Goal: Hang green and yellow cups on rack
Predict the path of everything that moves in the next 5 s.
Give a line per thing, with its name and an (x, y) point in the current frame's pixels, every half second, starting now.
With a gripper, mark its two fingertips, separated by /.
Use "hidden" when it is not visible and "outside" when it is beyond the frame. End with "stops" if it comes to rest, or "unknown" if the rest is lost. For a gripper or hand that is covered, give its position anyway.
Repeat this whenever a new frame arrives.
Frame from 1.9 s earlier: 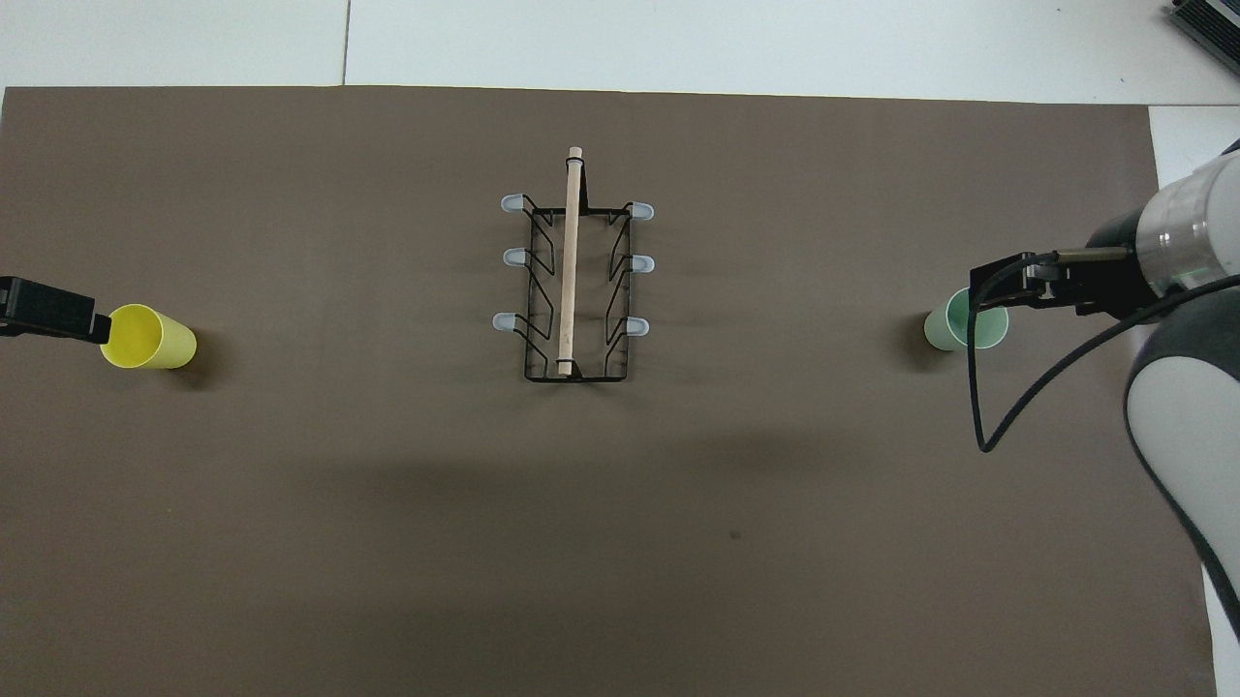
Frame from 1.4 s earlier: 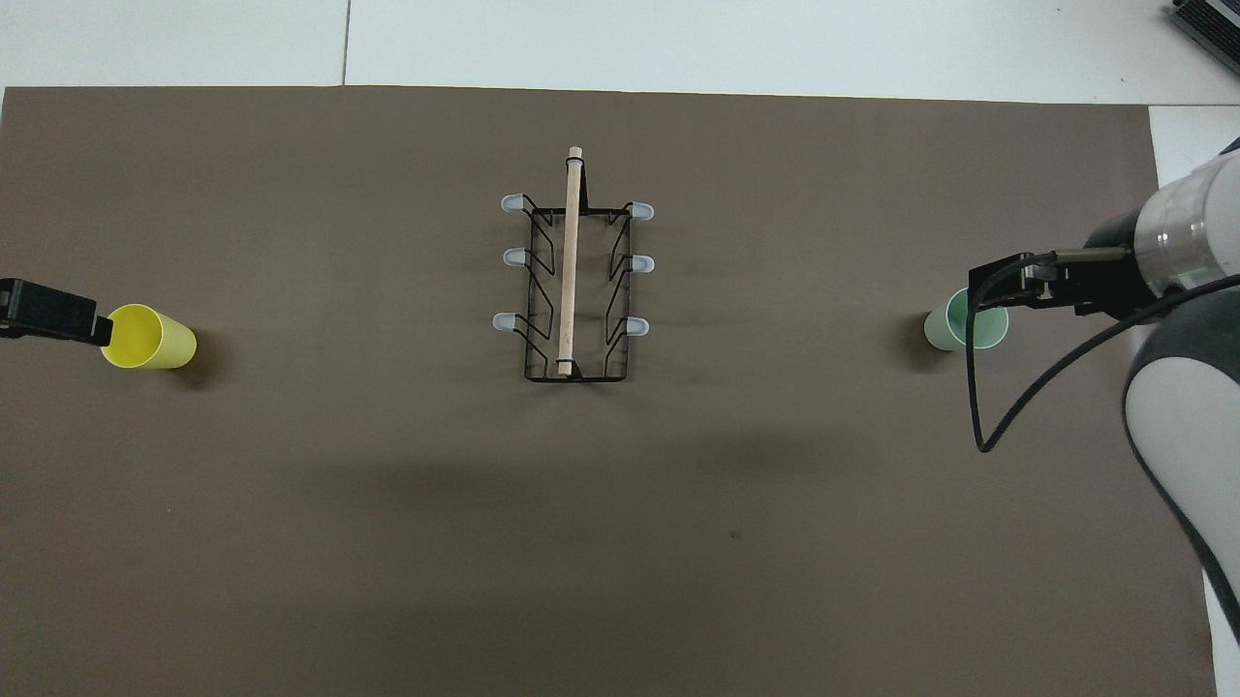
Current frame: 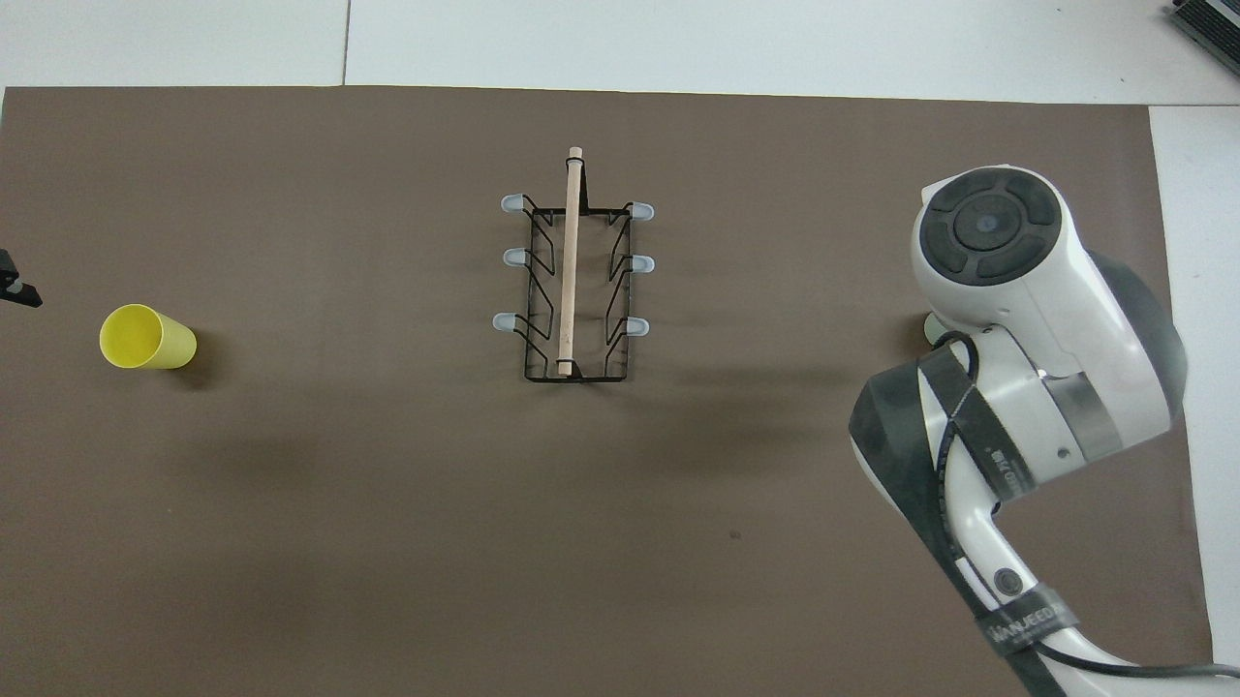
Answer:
yellow cup: (147, 337) (147, 337) (147, 337) (147, 337) (147, 337) (148, 336) (150, 332) (160, 328) (170, 327) (179, 324) (159, 278)
robot's left gripper: (26, 298)/outside (47, 302)/(0, 376) (64, 287)/(56, 358) (97, 313)/(114, 372) (133, 319)/(154, 377) (138, 315)/(163, 373) (153, 306)/(178, 366) (159, 295)/(182, 360) (178, 294)/(197, 358) (190, 301)/(201, 352) (172, 255)/(180, 307)
robot's right gripper: (1020, 280)/(966, 353) (1019, 264)/(1012, 351) (999, 269)/(1006, 352) (940, 287)/(951, 363) (915, 307)/(923, 377) (911, 308)/(926, 374) (936, 296)/(954, 360) (938, 291)/(963, 350) (943, 285)/(972, 342) (950, 289)/(974, 334) (951, 292)/(969, 333)

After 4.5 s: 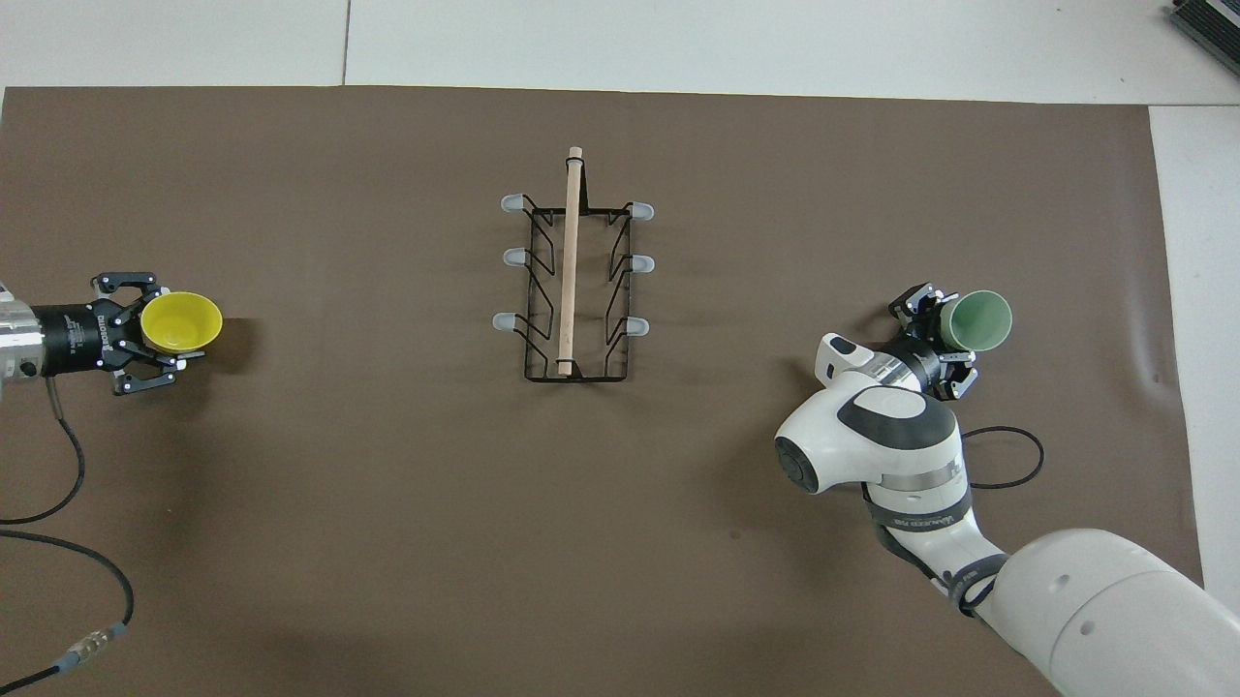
yellow cup: (180, 323) (157, 274) (132, 245) (123, 230) (118, 210) (113, 190) (135, 190) (165, 185) (241, 197) (325, 221) (396, 249)
green cup: (973, 321) (971, 324) (964, 330) (946, 331) (899, 332) (839, 334) (804, 313) (794, 295) (835, 294) (873, 306) (787, 316)
robot's left gripper: (190, 302)/(201, 351) (170, 250)/(177, 302) (135, 212)/(131, 268) (141, 195)/(123, 249) (125, 169)/(96, 220) (123, 143)/(89, 192) (153, 151)/(110, 193) (184, 147)/(136, 183) (256, 155)/(205, 181) (373, 203)/(323, 220) (454, 240)/(406, 254)
robot's right gripper: (952, 290)/(974, 332) (951, 292)/(968, 334) (950, 301)/(954, 346) (927, 297)/(919, 347) (883, 313)/(863, 363) (838, 310)/(807, 358) (777, 294)/(747, 346) (780, 274)/(761, 330) (805, 258)/(793, 321) (833, 275)/(823, 343) (757, 284)/(742, 348)

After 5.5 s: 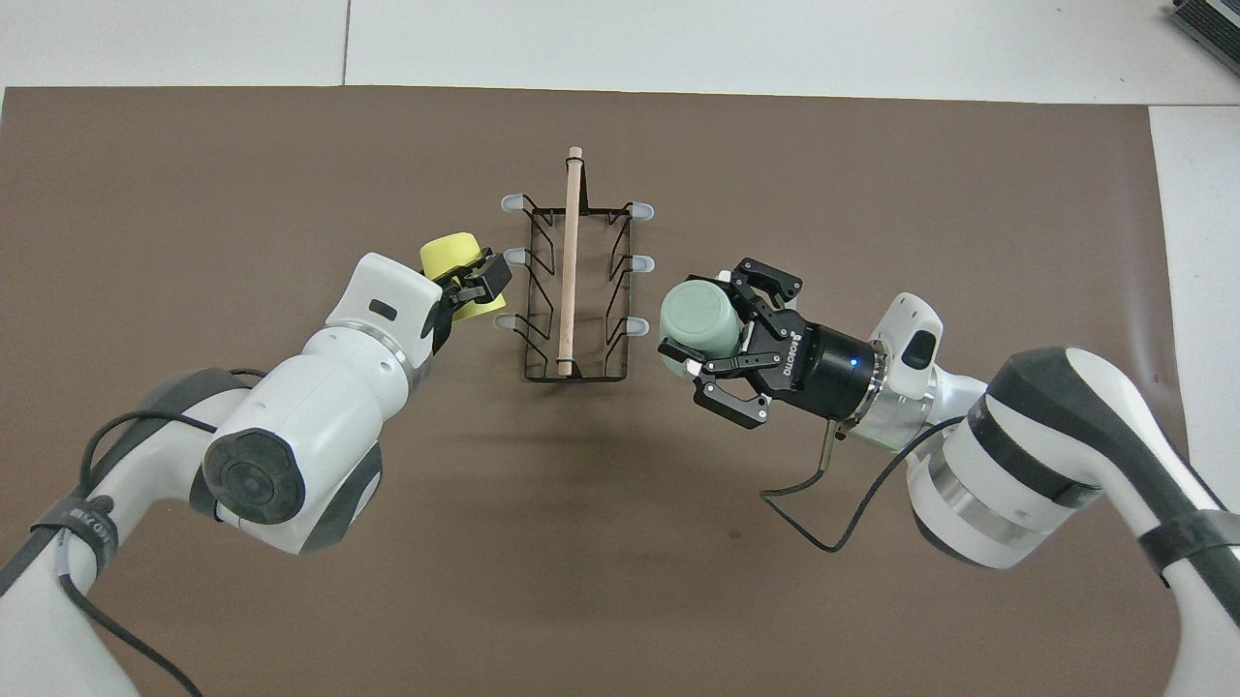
yellow cup: (463, 275) (492, 296) (508, 321) stops
green cup: (701, 323) (670, 306) (647, 306) (636, 318) (629, 331) (631, 338) stops
robot's left gripper: (488, 252)/(440, 265) (517, 268)/(469, 281) (527, 292)/(480, 307) (538, 307)/(467, 327) (490, 297)/(407, 308) (372, 289)/(283, 284) (229, 307)/(135, 285) (160, 306)/(63, 286) (152, 319)/(54, 298) (153, 329)/(53, 308) (140, 329)/(40, 309)
robot's right gripper: (679, 282)/(660, 342) (654, 267)/(629, 323) (627, 270)/(604, 322) (621, 281)/(599, 331) (613, 300)/(591, 348) (624, 294)/(596, 355) (629, 283)/(597, 352) (638, 262)/(607, 340) (744, 225)/(727, 315) (809, 267)/(807, 359) (892, 324)/(898, 415)

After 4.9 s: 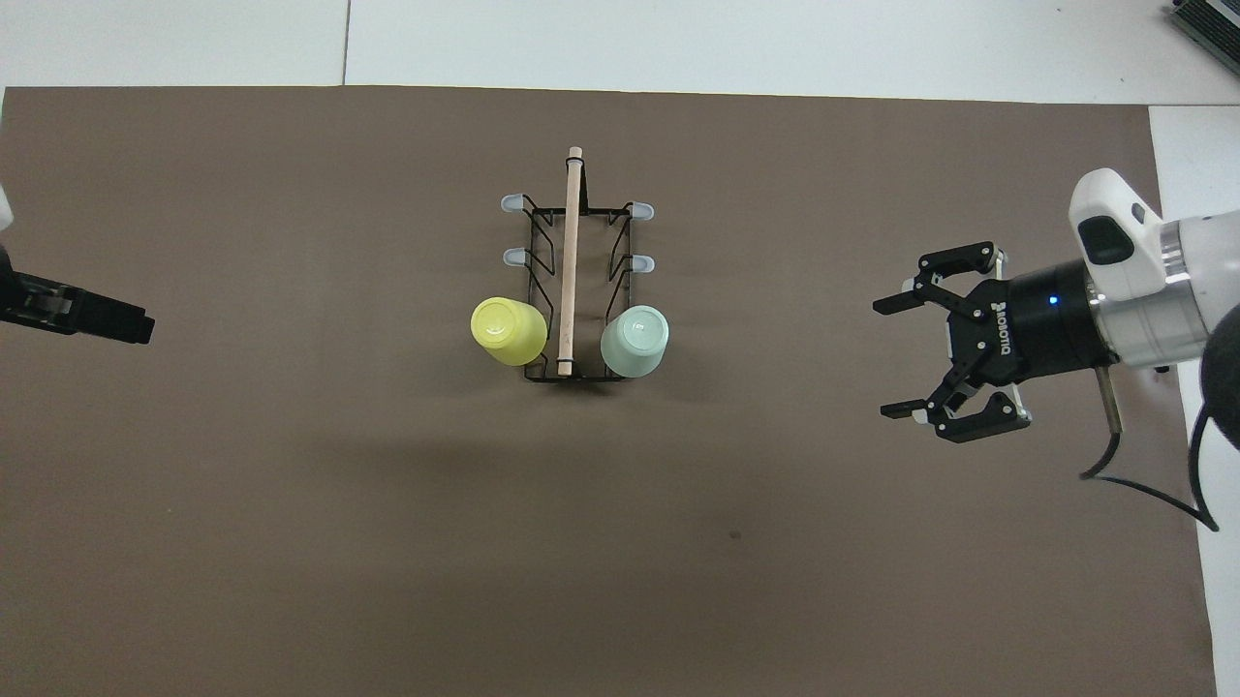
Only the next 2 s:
robot's right gripper: (882, 315)/(889, 409) (939, 336)/(922, 414) (997, 356)/(934, 396) (1019, 354)/(951, 385) (1040, 335)/(958, 354)

